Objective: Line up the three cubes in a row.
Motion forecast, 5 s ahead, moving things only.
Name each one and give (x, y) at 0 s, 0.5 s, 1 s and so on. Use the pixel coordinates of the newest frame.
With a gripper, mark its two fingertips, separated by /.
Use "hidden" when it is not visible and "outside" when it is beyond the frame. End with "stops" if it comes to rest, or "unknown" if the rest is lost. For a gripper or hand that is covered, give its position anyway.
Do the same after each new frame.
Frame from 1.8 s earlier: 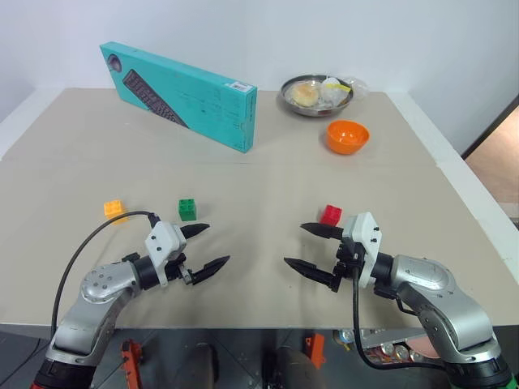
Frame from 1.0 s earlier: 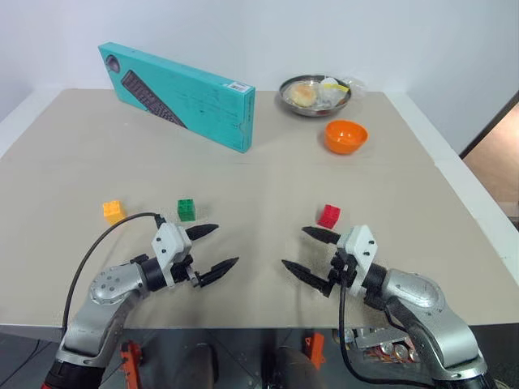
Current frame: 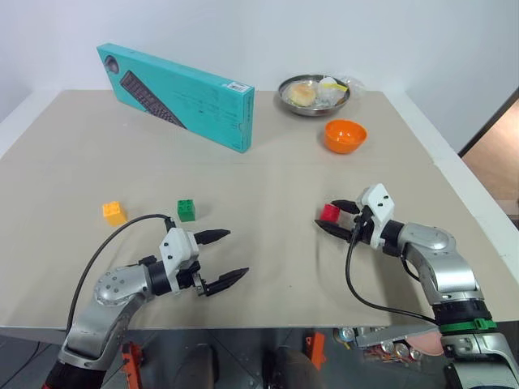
red cube: (329, 216) (324, 216) (274, 233) stops
green cube: (187, 210) (187, 210) (187, 210) (183, 210) (182, 211) (182, 211) (182, 211) (180, 210) (192, 216) (223, 228) (227, 233)
left gripper: (231, 232)/(249, 268) (231, 237)/(249, 274) (218, 246)/(237, 283) (216, 243)/(237, 277) (210, 237)/(232, 268) (173, 212)/(204, 228) (156, 202)/(193, 207) (163, 206)/(192, 209) (183, 212)/(201, 218) (218, 220)/(232, 235) (224, 224)/(235, 241)
right gripper: (331, 203)/(315, 220) (324, 204)/(312, 217) (264, 222)/(264, 241) (263, 222)/(262, 241) (262, 211)/(260, 239) (263, 194)/(255, 230) (261, 183)/(250, 221) (260, 180)/(249, 218) (264, 183)/(253, 220) (270, 192)/(261, 228) (272, 198)/(263, 236)

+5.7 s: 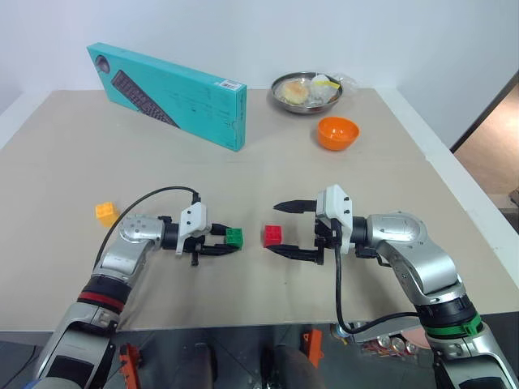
yellow cube: (109, 214) (105, 213) (106, 214) (109, 213) (108, 213) (103, 213) (182, 233) (195, 240) stops
left gripper: (232, 229)/(240, 248) (232, 224)/(235, 250) (186, 203)/(205, 232) (71, 182)/(118, 177) (82, 200)/(118, 200) (91, 207)/(114, 208) (176, 230)/(191, 241) (194, 231)/(203, 249) (196, 235)/(203, 257) (192, 222)/(201, 254) (177, 186)/(197, 210)
right gripper: (273, 207)/(266, 247) (272, 207)/(266, 247) (269, 207)/(264, 246) (264, 205)/(260, 244) (266, 207)/(264, 246) (265, 206)/(263, 246) (269, 207)/(266, 247) (277, 207)/(272, 247) (280, 210)/(275, 249) (283, 205)/(277, 243) (298, 185)/(284, 218)

